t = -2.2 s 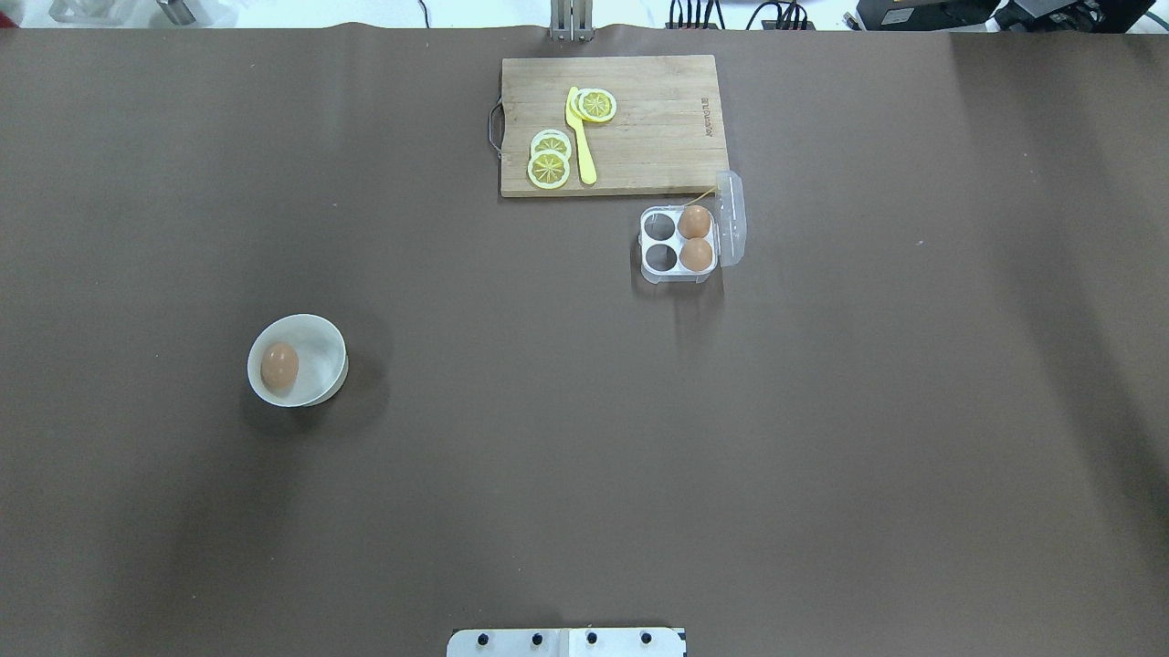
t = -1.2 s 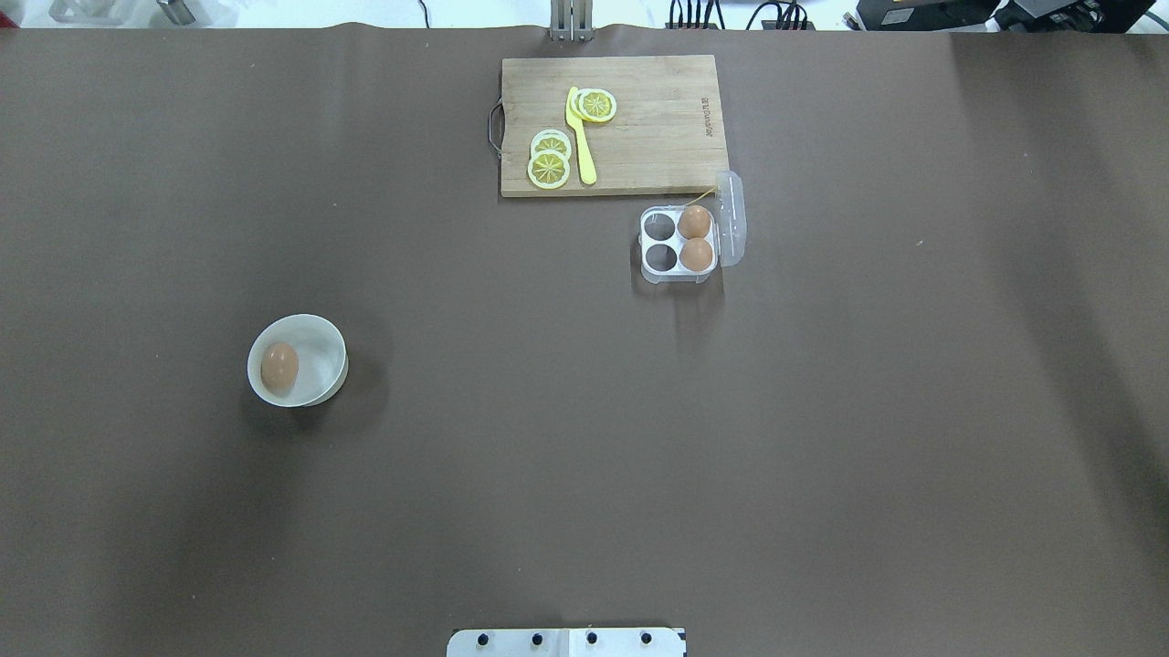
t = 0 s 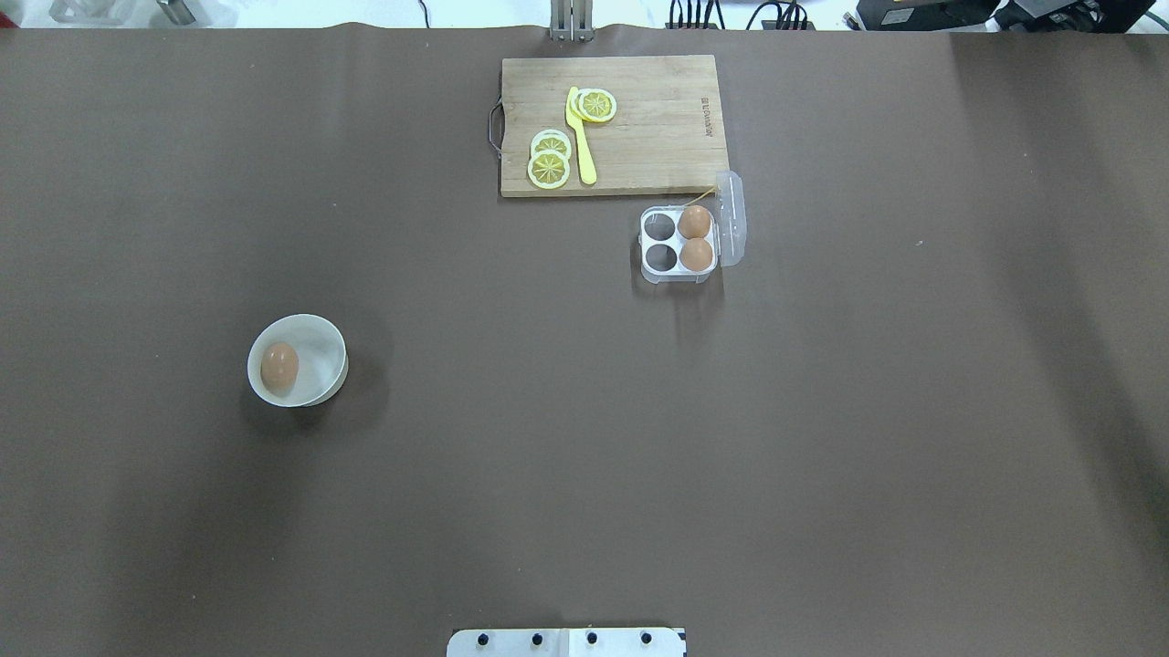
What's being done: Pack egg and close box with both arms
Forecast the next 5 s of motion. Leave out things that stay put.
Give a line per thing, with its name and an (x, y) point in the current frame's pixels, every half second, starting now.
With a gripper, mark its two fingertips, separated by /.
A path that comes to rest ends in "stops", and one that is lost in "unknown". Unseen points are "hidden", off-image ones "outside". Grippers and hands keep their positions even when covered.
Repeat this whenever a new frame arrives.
robot's left gripper: outside outside outside (24, 254)/(110, 245) (204, 317)/(267, 315) (246, 344)/(294, 344) (256, 348)/(303, 348) (263, 352)/(309, 353) stops

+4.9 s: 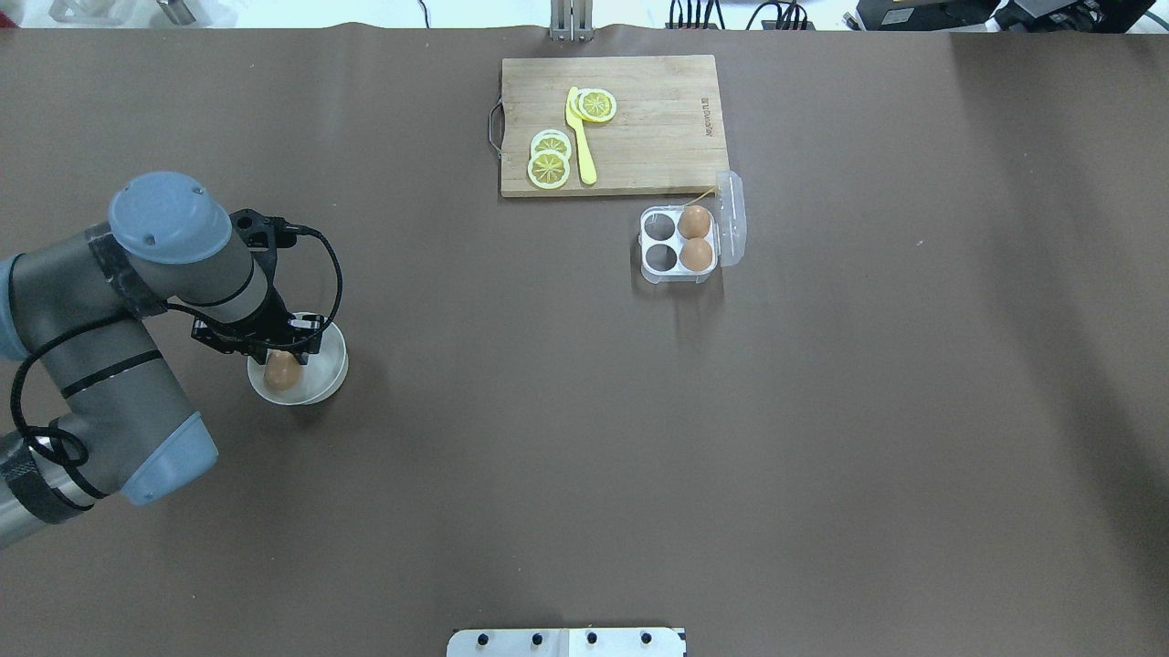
brown egg: (283, 369) (321, 349) (402, 294) (489, 233) (565, 221) (639, 228) (661, 233) (659, 239) hidden hidden hidden
robot's left gripper: (267, 358)/(303, 359) (286, 350)/(319, 351) (392, 276)/(425, 278) (469, 211)/(500, 216) (560, 218)/(588, 230) (621, 219)/(650, 234) (647, 227)/(675, 241) (645, 231)/(672, 246) (654, 226)/(682, 240) stops

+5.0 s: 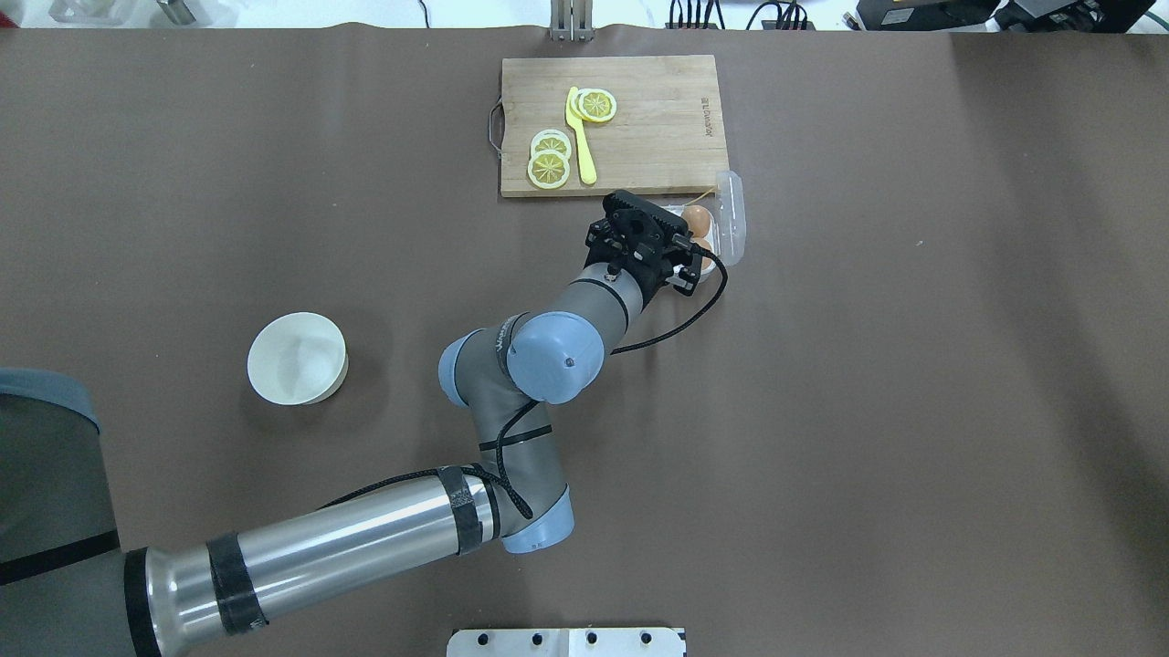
robot's left gripper: (652, 219)/(686, 236) (643, 194)/(705, 219) (554, 167)/(612, 178) (343, 147)/(404, 149) (140, 170)/(188, 167) outside/(36, 189) outside outside outside outside outside
robot's right gripper: outside outside (1159, 258)/outside (1088, 215)/(1154, 207) (907, 205)/(969, 203) (820, 231)/(833, 230) (761, 227)/(761, 227) (707, 217)/(707, 217) (735, 197)/(735, 197) (911, 155)/(932, 158) (1109, 183)/outside

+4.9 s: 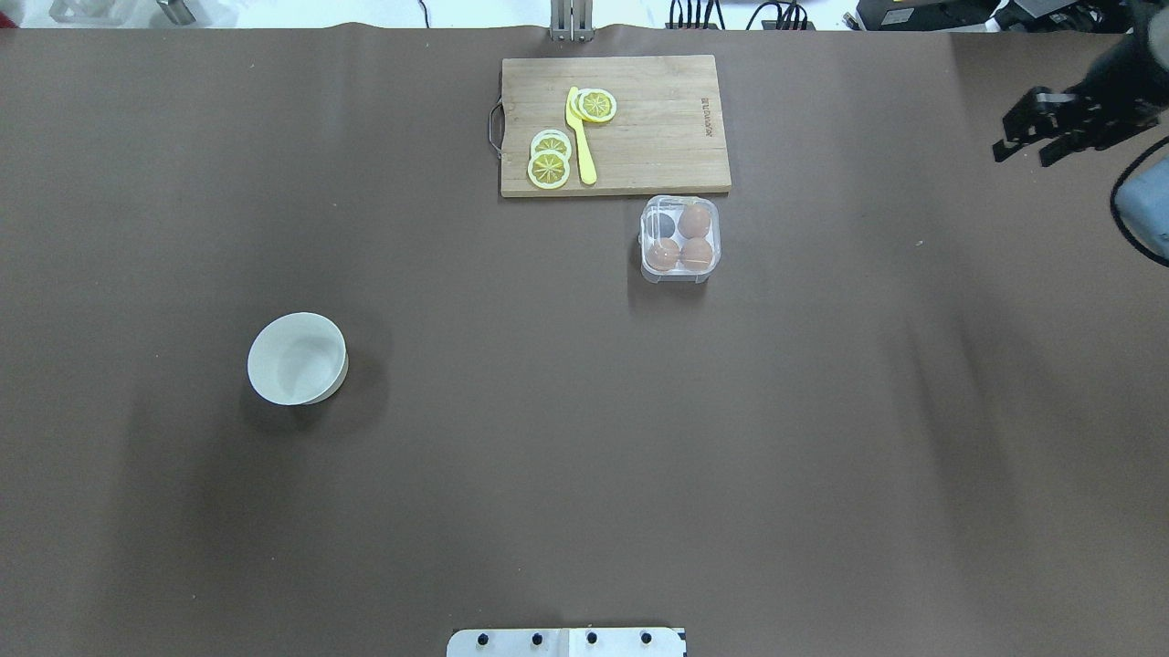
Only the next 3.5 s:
robot's right gripper: (1071, 174)/(1127, 174) outside outside outside outside outside outside outside

